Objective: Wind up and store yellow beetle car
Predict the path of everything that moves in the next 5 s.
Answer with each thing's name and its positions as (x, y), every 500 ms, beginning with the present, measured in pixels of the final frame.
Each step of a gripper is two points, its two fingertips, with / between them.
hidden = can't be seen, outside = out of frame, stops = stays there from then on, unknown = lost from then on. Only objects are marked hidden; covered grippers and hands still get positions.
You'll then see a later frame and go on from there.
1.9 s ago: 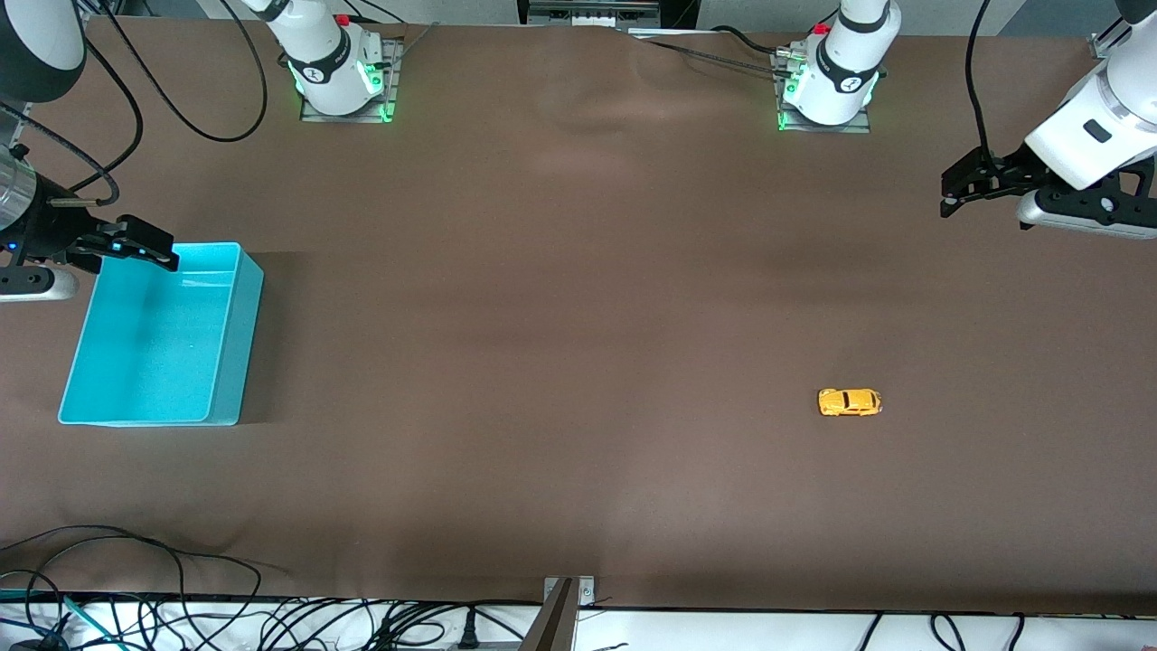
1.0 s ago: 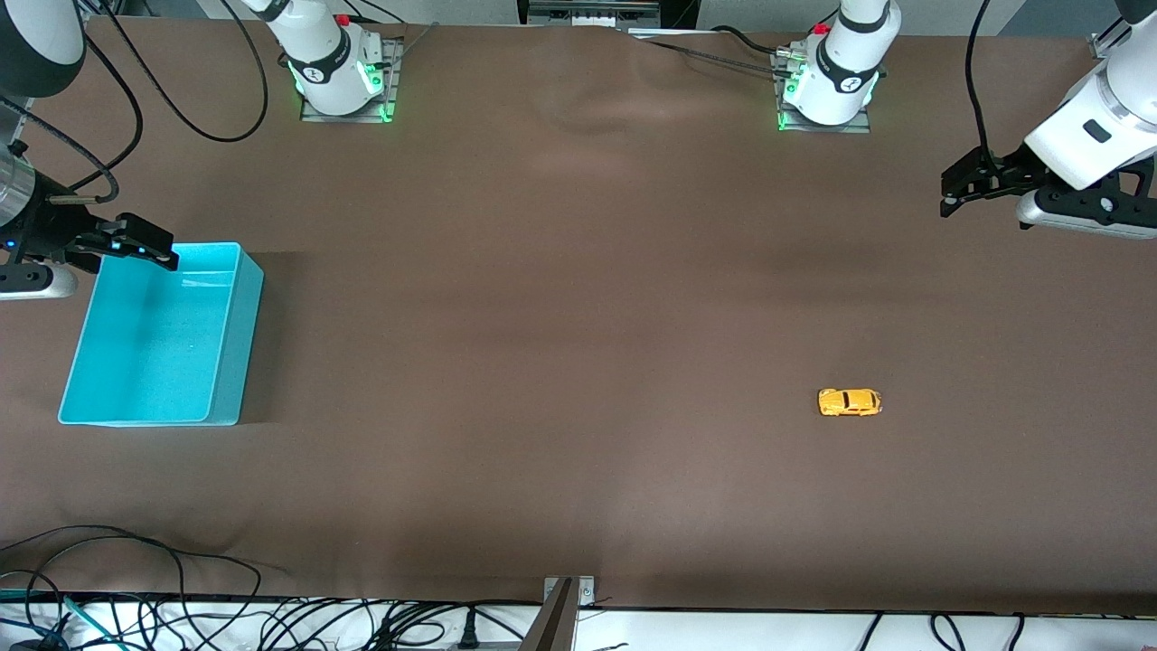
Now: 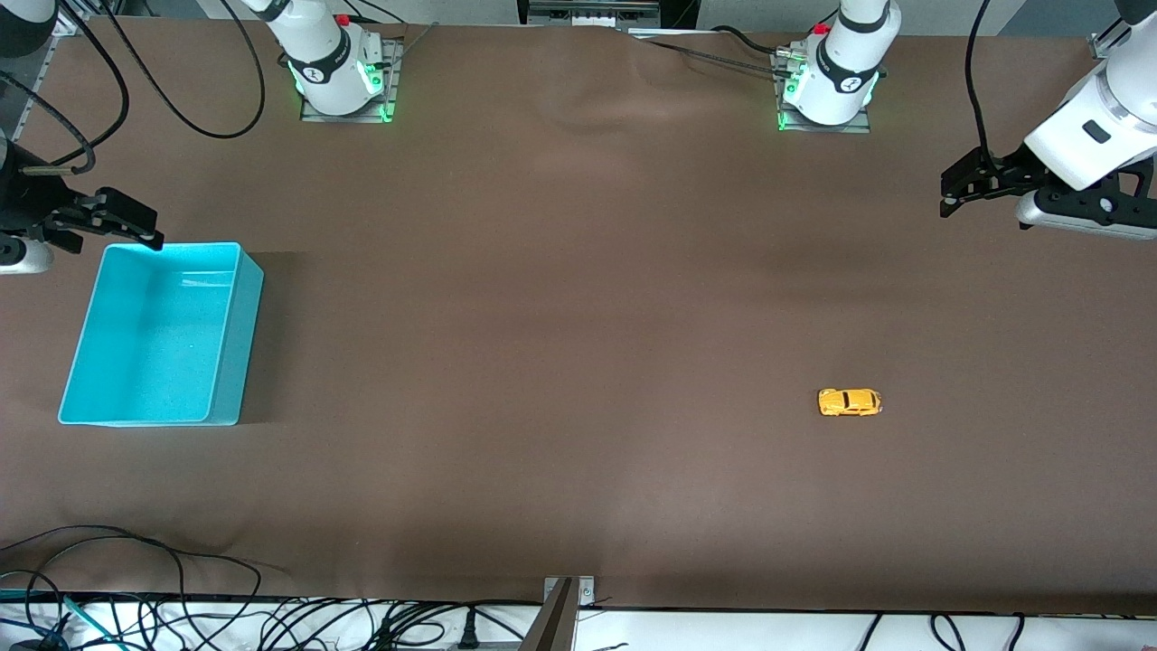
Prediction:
robot's left gripper: (946, 210)/(1018, 221) (946, 210)/(1018, 221) (946, 210)/(1018, 221) (946, 210)/(1018, 221) (944, 212)/(1016, 223) (936, 221)/(1006, 232) (929, 235)/(996, 257) (914, 273)/(966, 312) (902, 322)/(936, 373) (877, 363)/(891, 414) (858, 365)/(868, 413)
robot's right gripper: (84, 249)/(158, 246) (109, 277)/(180, 273) (105, 274)/(176, 270) (103, 269)/(174, 265) (107, 270)/(178, 266) (110, 272)/(180, 268) (114, 275)/(183, 271) (115, 279)/(184, 275) (115, 284)/(185, 280) stops

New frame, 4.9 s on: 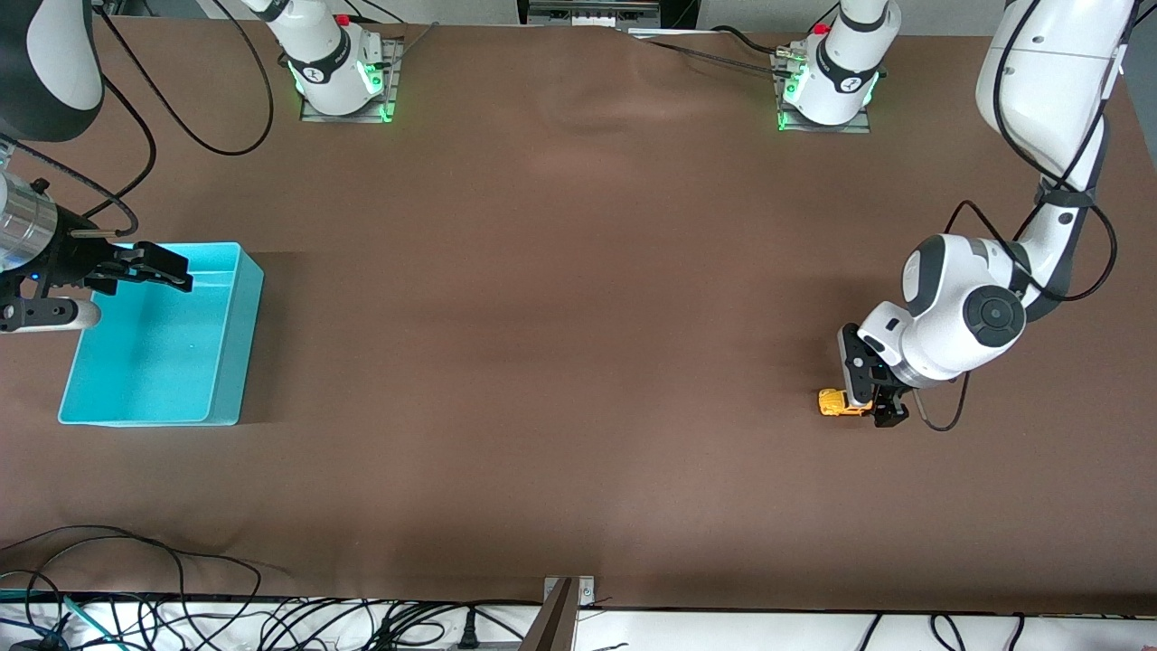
yellow beetle toy car: (850, 401) (850, 401) (850, 401) (849, 398) (848, 396) (860, 396) (885, 396) (928, 395) (957, 393) (895, 384) (803, 372)
robot's left gripper: (860, 364)/(870, 412) (851, 371)/(859, 418) (851, 375)/(859, 418) (850, 387)/(853, 409) (851, 387)/(852, 409) (853, 386)/(855, 409) (888, 386)/(891, 409) (933, 386)/(936, 408) (964, 385)/(966, 406) (970, 385)/(972, 407) (968, 372)/(970, 413)

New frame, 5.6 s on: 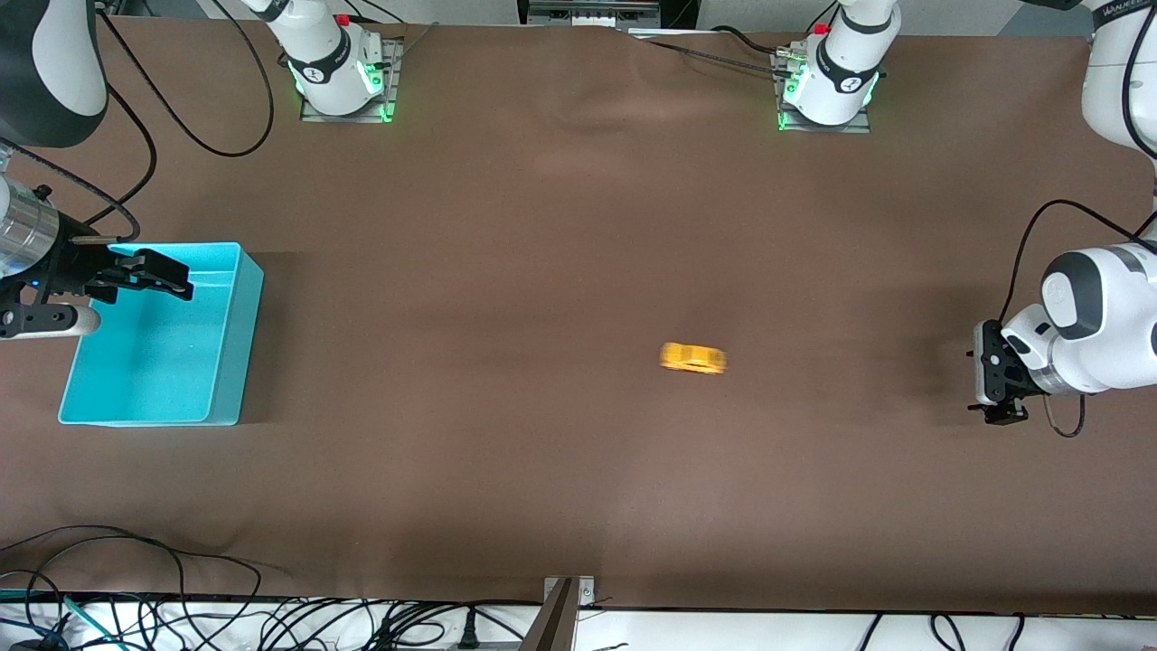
yellow beetle toy car: (692, 358) (496, 327) (306, 297) stops
robot's left gripper: (974, 358)/(976, 407) (966, 343)/(970, 395) (967, 323)/(978, 376) (955, 301)/(980, 354) (942, 286)/(986, 333) (945, 253)/(1006, 289) (952, 235)/(1020, 260) (934, 213)/(1005, 227) (935, 211)/(1006, 222) stops
robot's right gripper: (119, 297)/(188, 293) (120, 297)/(189, 293) (122, 299)/(191, 291) (154, 300)/(223, 288) (164, 297)/(232, 271) (193, 294)/(236, 241) (218, 292)/(239, 232) (234, 293)/(244, 233) (247, 295)/(249, 235) (255, 295)/(255, 237) (258, 293)/(255, 235)

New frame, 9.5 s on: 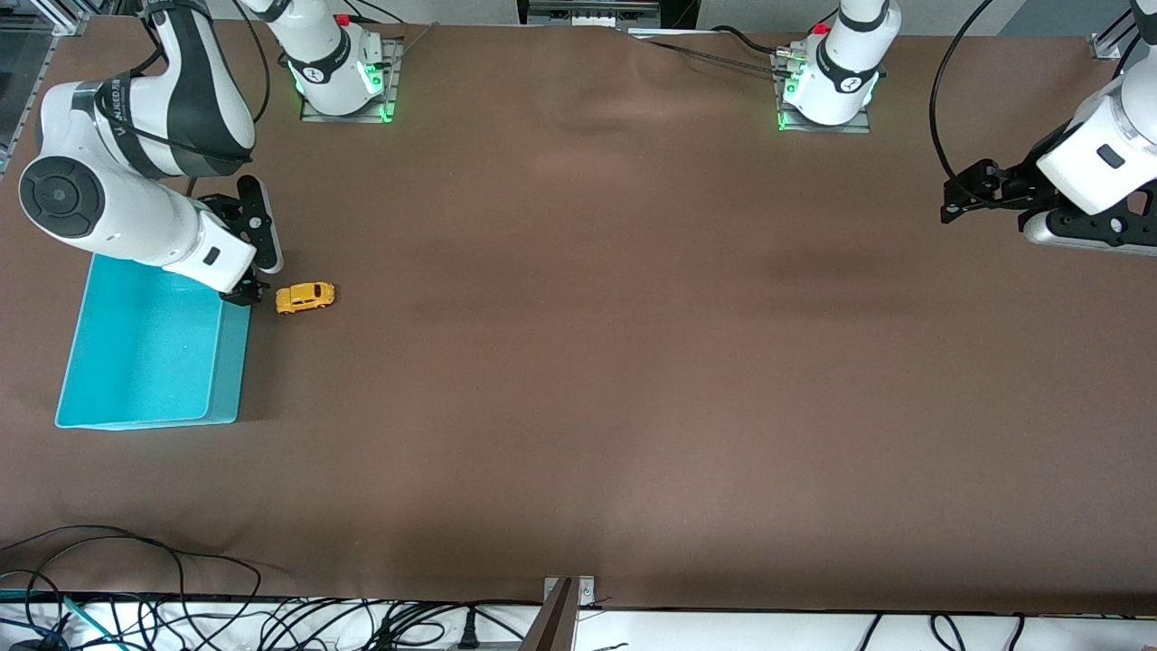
robot's right gripper: (264, 286)/(251, 232) (261, 286)/(249, 232) (263, 287)/(250, 234) (274, 291)/(260, 240) (280, 294)/(267, 244) stops

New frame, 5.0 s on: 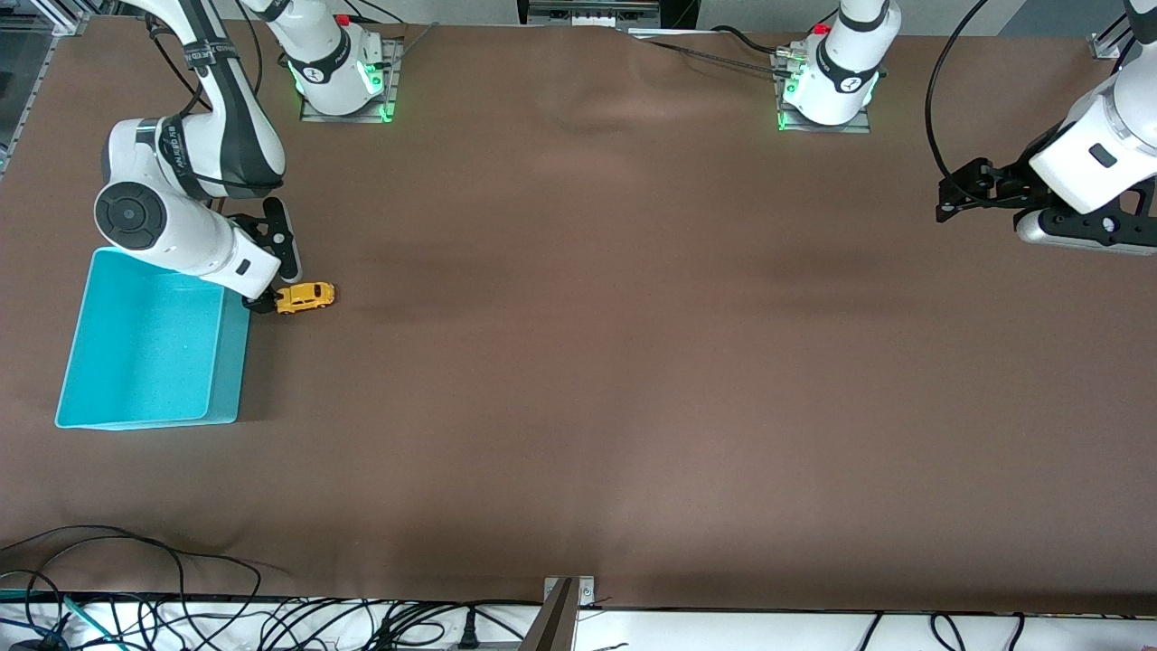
robot's right gripper: (277, 297)/(266, 248) (278, 297)/(266, 248) (285, 299)/(274, 251) (296, 295)/(284, 249) (304, 292)/(292, 247) (305, 293)/(293, 249) (302, 298)/(291, 255) stops

